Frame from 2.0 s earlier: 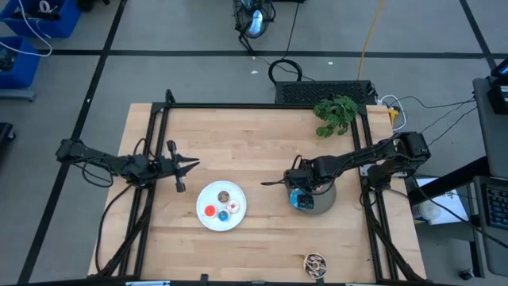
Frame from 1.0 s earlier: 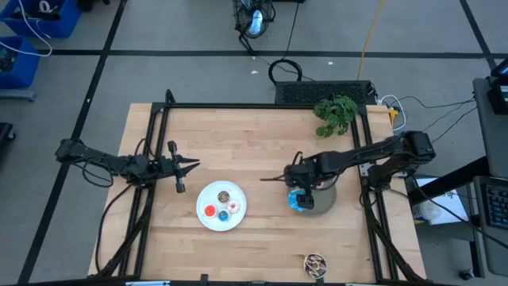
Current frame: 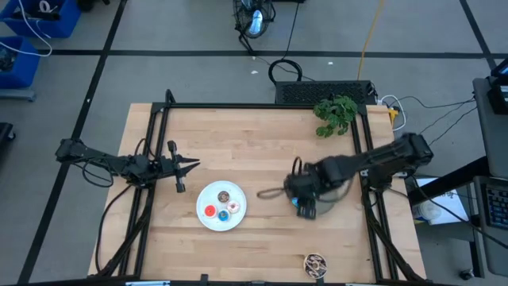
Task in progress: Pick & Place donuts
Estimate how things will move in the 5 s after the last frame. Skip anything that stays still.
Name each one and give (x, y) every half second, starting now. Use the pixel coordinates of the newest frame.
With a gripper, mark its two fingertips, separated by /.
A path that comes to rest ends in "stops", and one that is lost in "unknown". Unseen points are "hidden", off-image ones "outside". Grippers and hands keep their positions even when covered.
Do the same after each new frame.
chocolate donut with white drizzle: (315, 265) (315, 265) (315, 265) hidden hidden (314, 263) (312, 258) (310, 252) (309, 231) (312, 196) (320, 188)
robot's right gripper: (299, 201)/(300, 191) (310, 227)/(310, 224) (312, 252)/(312, 252) (315, 267)/(315, 267) (315, 268)/(316, 257) (315, 267)/(317, 251) (311, 267)/(312, 252) (312, 261)/(312, 260) (308, 224)/(308, 223) (307, 195)/(308, 194) (325, 188)/(326, 187)

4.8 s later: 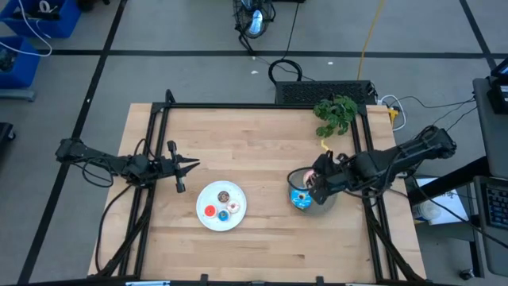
chocolate donut with white drizzle: (317, 183) (323, 195) (324, 199) stops
robot's right gripper: (316, 179)/(317, 179) (326, 194)/(327, 194) (324, 197)/(325, 196) (323, 197)/(324, 196) (319, 198)/(321, 196) (319, 203)/(325, 194) (319, 201)/(325, 193) (315, 193)/(319, 185) (312, 180)/(314, 174) (323, 176)/(324, 170) (326, 167)/(327, 167)

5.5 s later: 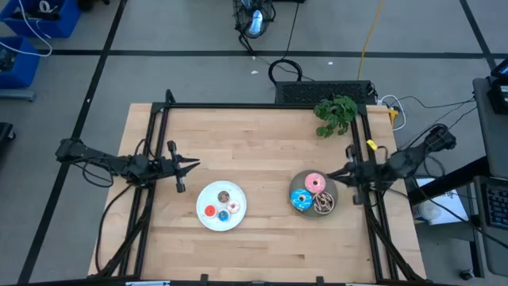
robot's right gripper: (330, 173)/(330, 173) (338, 169)/(338, 169) (324, 172)/(324, 172) (325, 173)/(325, 173) (322, 180)/(322, 180) stops

